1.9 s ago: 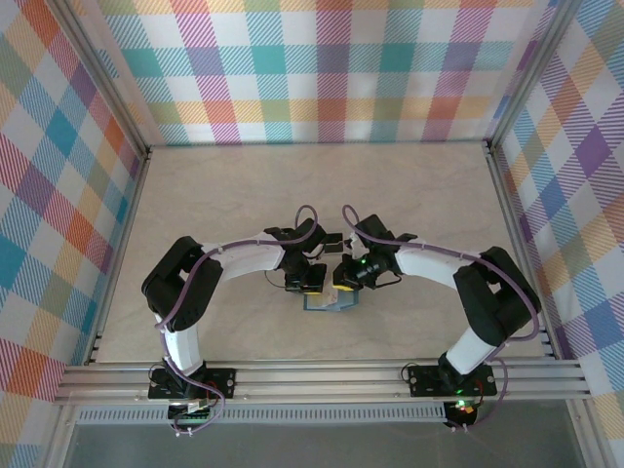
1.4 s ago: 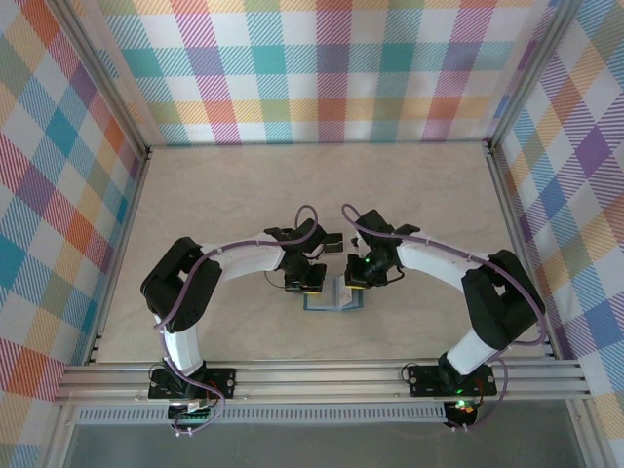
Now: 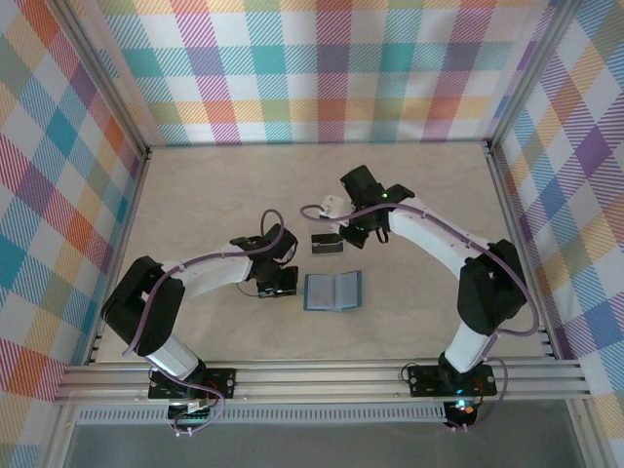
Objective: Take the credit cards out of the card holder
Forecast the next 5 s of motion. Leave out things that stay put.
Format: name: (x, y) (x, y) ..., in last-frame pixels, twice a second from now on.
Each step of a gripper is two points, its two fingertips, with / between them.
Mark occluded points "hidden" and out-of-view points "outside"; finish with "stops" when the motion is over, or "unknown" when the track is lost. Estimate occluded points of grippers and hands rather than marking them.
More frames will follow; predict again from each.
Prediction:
robot's right gripper: (346, 231)/(346, 231) (336, 220)/(336, 219) (331, 220)/(330, 220) (331, 230)/(331, 229) (330, 225)/(330, 217) (332, 227)/(332, 216) (333, 230)/(332, 217) (331, 223)/(331, 208) (325, 218)/(326, 203) (324, 223)/(324, 208) (319, 217)/(329, 204)

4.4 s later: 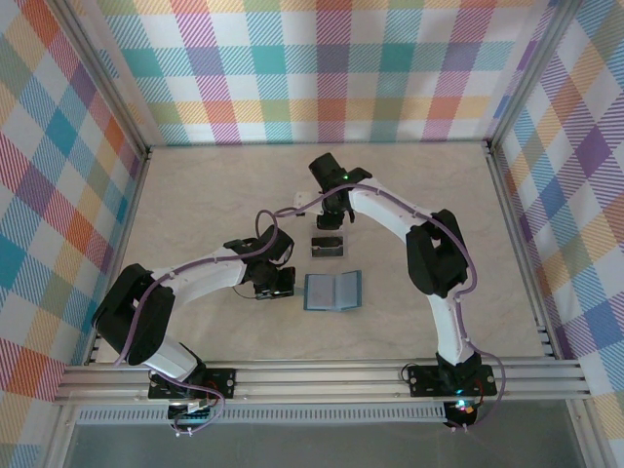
robot's left gripper: (289, 293)/(289, 293) (293, 285)/(293, 285) (298, 284)/(298, 284) (298, 289)/(298, 289) stops
robot's right gripper: (324, 223)/(324, 208) (319, 216)/(326, 202) (323, 240)/(332, 239) (312, 273)/(320, 275) (307, 292)/(311, 293) (308, 292)/(317, 294) (324, 292)/(338, 292) (337, 289)/(352, 287) (343, 287)/(357, 285) (339, 288)/(340, 288) (342, 288)/(345, 288)

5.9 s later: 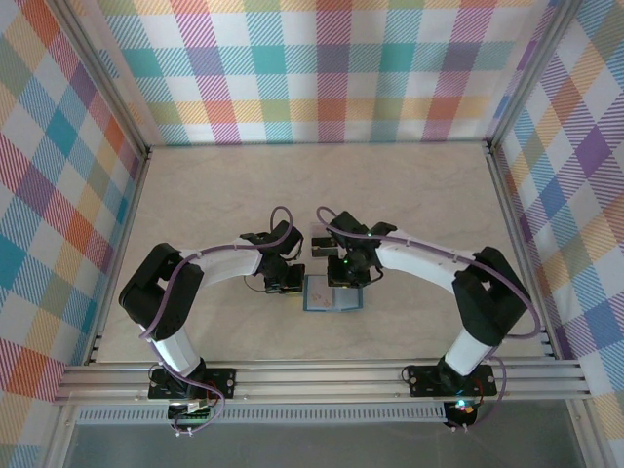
white patterned credit card: (320, 292) (320, 292) (320, 292) (320, 292) (320, 292) (320, 292) (320, 292) (323, 292) (325, 292) (326, 292) (336, 289)
robot's left gripper: (298, 291)/(298, 291) (297, 292)/(297, 291) (301, 285)/(301, 285) (312, 294)/(313, 294) stops

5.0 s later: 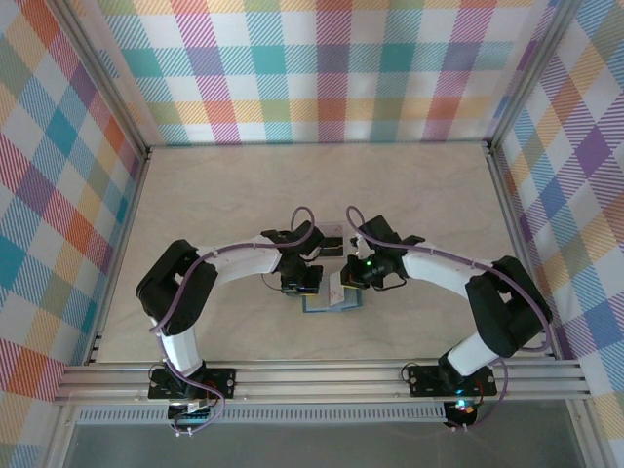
white patterned credit card: (336, 289) (337, 269) (330, 235) (332, 226) (331, 228) stops
robot's left gripper: (313, 292)/(313, 292) (307, 283)/(308, 283) (291, 291)/(294, 291) (281, 292)/(285, 292) (279, 292)/(282, 292) (278, 293)/(282, 292) (280, 293)/(282, 293) (289, 285)/(290, 285) (298, 287)/(298, 287) (298, 291)/(299, 291) (297, 293)/(298, 293)
robot's right gripper: (342, 283)/(343, 283) (341, 263)/(342, 263) (332, 230)/(333, 229) (333, 219)/(333, 218) (330, 223)/(330, 223) (330, 229)/(329, 224) (327, 217)/(327, 207) (332, 214)/(337, 209) (329, 240)/(334, 240) (321, 269)/(323, 270) (311, 284)/(314, 285)

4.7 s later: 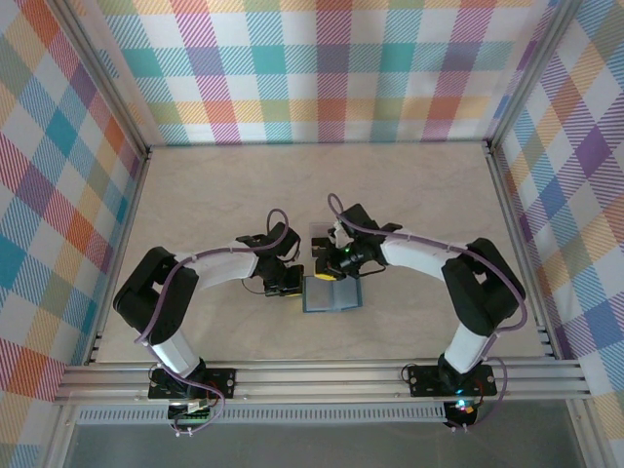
robot's left gripper: (298, 292)/(298, 292) (297, 293)/(298, 293) (297, 293)/(298, 293) (297, 293)/(298, 293) (297, 293)/(298, 293) (298, 291)/(299, 291) (308, 291)/(308, 291) stops
robot's right gripper: (315, 274)/(318, 275) (309, 287)/(312, 288) (308, 289)/(314, 291) (316, 288)/(328, 289) (330, 289)/(348, 287) (345, 289)/(364, 285) (331, 286)/(337, 286) (338, 287)/(339, 287) (348, 287)/(348, 287) (351, 291)/(365, 289) (350, 282)/(362, 281)

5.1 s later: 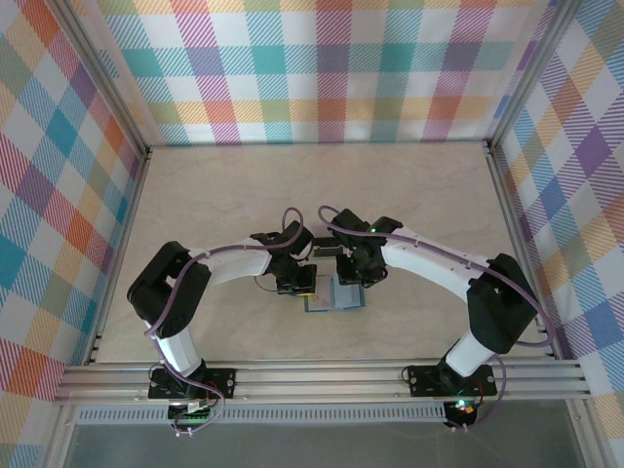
white patterned credit card: (320, 292) (320, 292) (320, 292) (322, 292) (324, 292) (327, 292) (326, 292) (326, 292) (327, 291) (338, 289) (345, 285)
robot's right gripper: (346, 281)/(355, 280) (321, 282)/(326, 283) (321, 290)/(329, 292) (322, 290)/(331, 293) (326, 289)/(336, 291) (327, 288)/(339, 291) (330, 290)/(340, 292) (331, 290)/(337, 292) (332, 287)/(333, 287) (344, 284)/(345, 284) (351, 281)/(352, 281)

